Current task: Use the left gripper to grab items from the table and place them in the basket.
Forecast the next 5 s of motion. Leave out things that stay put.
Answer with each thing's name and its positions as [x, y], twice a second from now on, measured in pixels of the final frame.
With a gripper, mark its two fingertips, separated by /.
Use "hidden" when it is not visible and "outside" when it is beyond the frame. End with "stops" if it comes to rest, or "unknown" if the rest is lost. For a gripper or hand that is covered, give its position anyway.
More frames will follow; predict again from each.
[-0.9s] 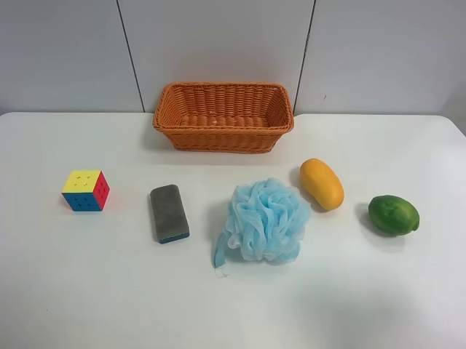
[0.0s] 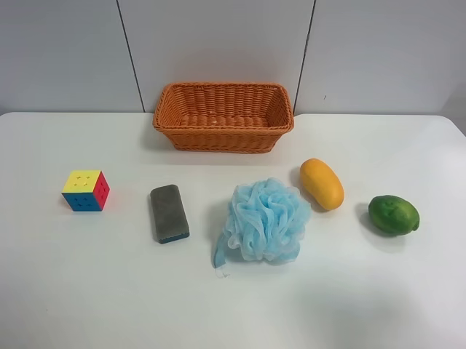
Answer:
gray and blue board eraser: [169, 213] [169, 213] [169, 213] [169, 213] [169, 213] [169, 213] [168, 212] [166, 211] [164, 202] [164, 154] [189, 103]
left gripper: outside outside outside [52, 125]/[130, 132] [129, 183]/[194, 177] [140, 203]/[198, 193] [144, 208]/[193, 198] [147, 213]/[187, 204] [148, 209]/[182, 200] [146, 160]/[184, 151] [173, 105]/[207, 101]

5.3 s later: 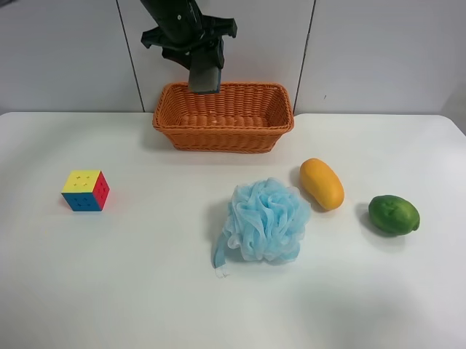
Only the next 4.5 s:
gray and blue board eraser: [205, 70] [207, 98] [211, 117] [216, 121] stops
left gripper: [190, 70]/[221, 68] [193, 95]/[224, 94] [189, 104]/[226, 102] [165, 68]/[216, 68] [102, 40]/[161, 46] [33, 72]/[97, 87] outside outside outside outside

